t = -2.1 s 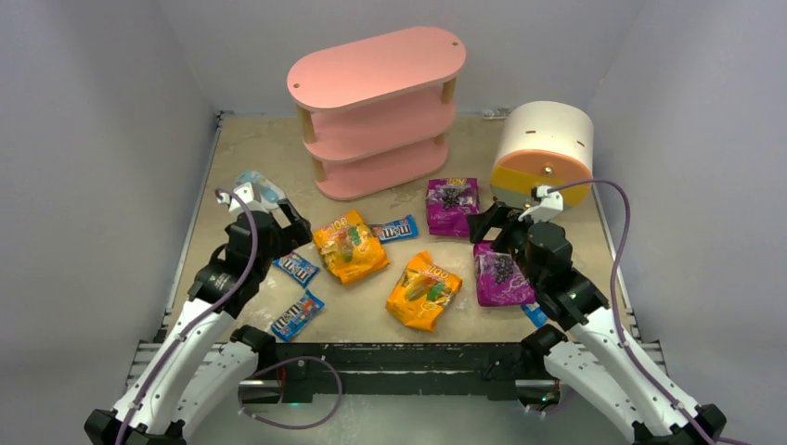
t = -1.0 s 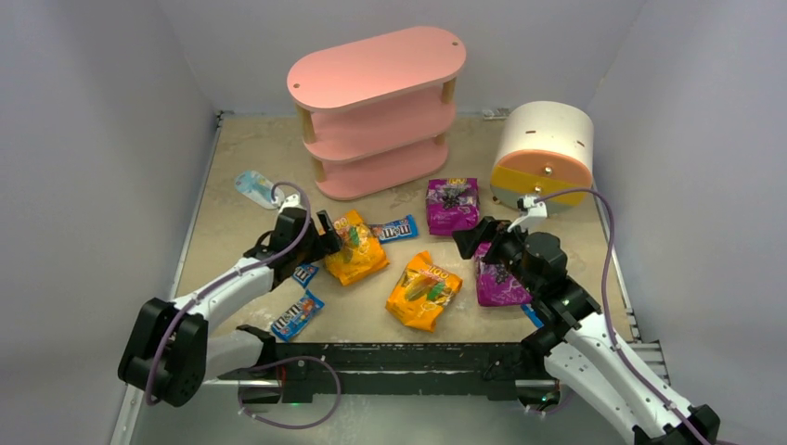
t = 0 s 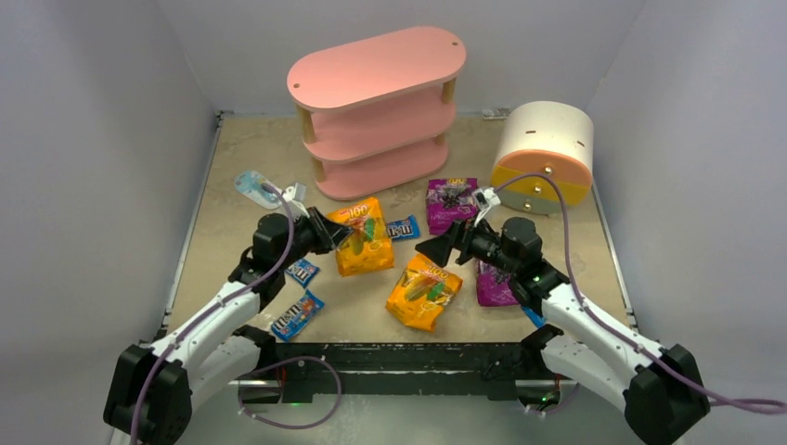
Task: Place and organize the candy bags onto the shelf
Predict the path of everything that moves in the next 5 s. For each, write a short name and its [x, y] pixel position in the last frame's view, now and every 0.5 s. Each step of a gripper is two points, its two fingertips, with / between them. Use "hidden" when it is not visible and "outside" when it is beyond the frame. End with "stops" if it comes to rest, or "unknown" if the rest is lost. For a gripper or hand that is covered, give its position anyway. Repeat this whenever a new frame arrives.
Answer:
orange candy bag: [362, 237] [366, 212] [364, 199] [370, 204] [376, 208] [375, 204] [368, 193] [361, 185] [364, 177] [360, 177] [356, 177]
robot's left gripper: [349, 228]/[351, 227] [351, 205]/[352, 205] [343, 195]/[344, 196] [341, 193]/[342, 193] [337, 195]/[347, 194] [280, 224]/[309, 208] [274, 231]/[305, 217] [276, 230]/[307, 217] stops
robot's right gripper: [416, 245]/[436, 237] [392, 250]/[407, 235] [374, 236]/[386, 221] [370, 213]/[378, 212] [381, 210]/[382, 210] [399, 228]/[399, 229] [380, 199]/[380, 199] [369, 190]/[369, 190] [371, 176]/[374, 180] [367, 175]/[371, 180] [359, 177]/[367, 185]

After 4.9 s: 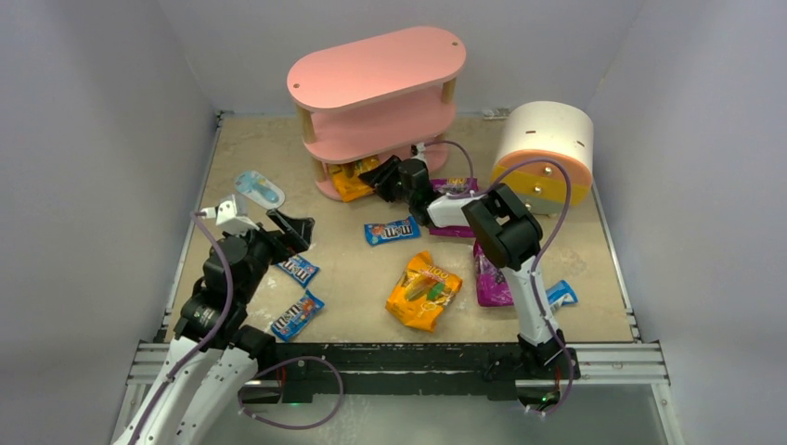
orange candy bag: [423, 291] [423, 291] [423, 291] [423, 291] [423, 291] [418, 283] [402, 273] [392, 273] [389, 244] [383, 190] [371, 171]
robot's left gripper: [281, 230]/[311, 219] [282, 230]/[313, 220] [283, 233]/[313, 223] [323, 242]/[351, 235] [336, 243]/[361, 239] [357, 251]/[375, 252] [377, 260]/[382, 266] [381, 258]/[381, 264] [384, 243]/[384, 244] [359, 177]/[359, 178] [359, 170]/[360, 170]
robot's right gripper: [360, 177]/[367, 184] [359, 175]/[375, 189] [374, 187]/[396, 202] [420, 239]/[448, 247] [434, 292]/[461, 301] [429, 284]/[431, 284] [414, 278]/[414, 277] [403, 274]/[403, 274] [409, 244]/[429, 223] [418, 219]/[432, 213] [392, 201]/[395, 198]

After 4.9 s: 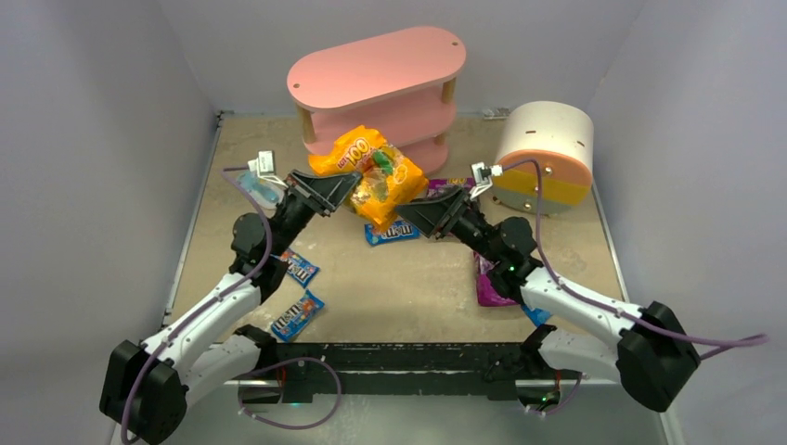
orange candy bag: [373, 173] [368, 166] [368, 170] [383, 184] [421, 208] [423, 183] [418, 167] [417, 160] stops
robot's left gripper: [358, 171]/[358, 171] [356, 167]/[356, 167] [356, 170]/[356, 170] [350, 181]/[362, 181] [297, 216]/[327, 204] [294, 221]/[326, 212] [296, 223]/[328, 216] stops
robot's right gripper: [395, 205]/[399, 201] [387, 188]/[391, 188] [383, 184]/[383, 185] [393, 193]/[394, 195] [428, 213]/[433, 219] [428, 183]/[433, 190] [423, 162]/[427, 167] [420, 155]/[425, 160] [418, 149]/[429, 162] [424, 155]/[446, 173] [430, 167]/[445, 175]

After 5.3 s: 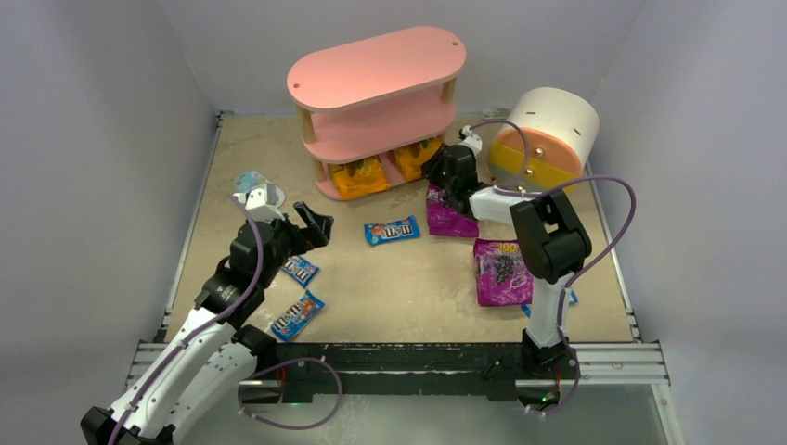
purple candy bag: [453, 208] [453, 208] [453, 208] [453, 208] [451, 211] [431, 216] [409, 220] [402, 216] [396, 214] [377, 193] [371, 165]
robot's left gripper: [298, 225]/[331, 218] [298, 227]/[330, 220] [303, 236]/[334, 228] [310, 244]/[341, 236] [324, 243]/[353, 238] [369, 222]/[387, 219] [380, 209]/[390, 206] [378, 210]/[387, 207] [384, 202]/[384, 202] [358, 185]/[360, 185] [356, 163]/[359, 163]
robot's right gripper: [423, 165]/[432, 169] [416, 160]/[429, 165] [435, 193]/[467, 199] [452, 214]/[477, 220] [463, 217]/[463, 217] [434, 217]/[435, 217] [417, 224]/[417, 223] [410, 221]/[410, 221] [408, 221]/[408, 220] [421, 211]/[437, 202] [400, 187]/[401, 197]

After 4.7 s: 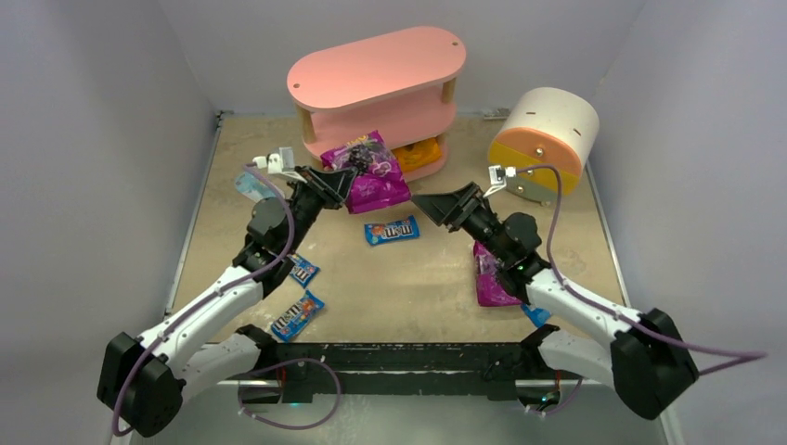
purple candy bag: [366, 172] [374, 160] [374, 156] [387, 167] [409, 171] [415, 139] [416, 111] [415, 107] [418, 108] stops
robot's left gripper: [352, 167]/[354, 167] [357, 155]/[360, 154] [359, 152]/[362, 152] [343, 160]/[368, 160] [295, 209]/[326, 204] [294, 223]/[328, 218] [283, 224]/[317, 217] [277, 227]/[311, 218] [278, 228]/[311, 219] [286, 230]/[319, 221] [312, 233]/[345, 230]
robot's right gripper: [412, 196]/[421, 199] [395, 179]/[392, 193] [386, 156]/[382, 170] [390, 169]/[390, 171] [415, 177]/[417, 178] [422, 143]/[423, 144] [419, 106]/[420, 108] [423, 96]/[427, 103] [432, 100]/[450, 122] [445, 119]/[469, 138] [487, 209]/[519, 225]

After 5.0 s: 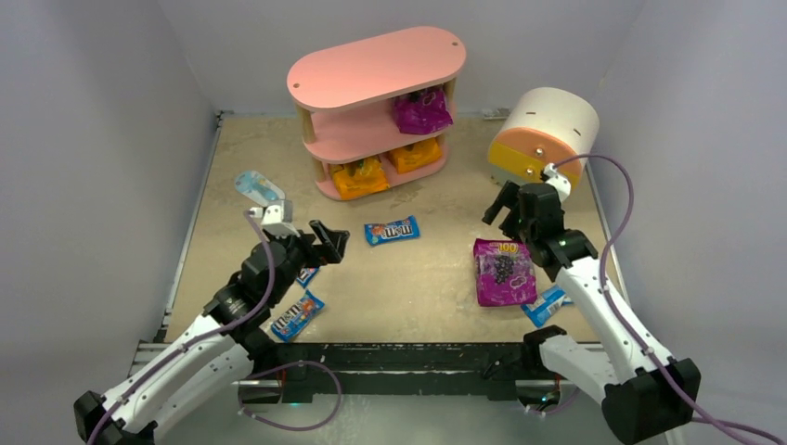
purple candy bag: [504, 273] [504, 273] [490, 278] [467, 288] [460, 294] [459, 294] [460, 289] [458, 262] [454, 235] [456, 223] [456, 218]
robot's left gripper: [315, 233]/[347, 232] [335, 236]/[366, 238] [342, 237]/[370, 241] [353, 238]/[380, 244] [360, 240]/[386, 248] [365, 241]/[390, 249] [365, 240]/[391, 248] [374, 235]/[398, 254] [450, 250]/[461, 295] [452, 239]/[462, 271] [457, 236]/[469, 264]
robot's right gripper: [490, 211]/[522, 228] [514, 242]/[542, 264] [487, 249]/[509, 266] [459, 261]/[481, 272] [454, 257]/[477, 264] [451, 264]/[469, 268] [459, 264]/[459, 264] [462, 237]/[462, 237] [462, 202]/[462, 202] [465, 195]/[465, 195] [465, 191]/[465, 192]

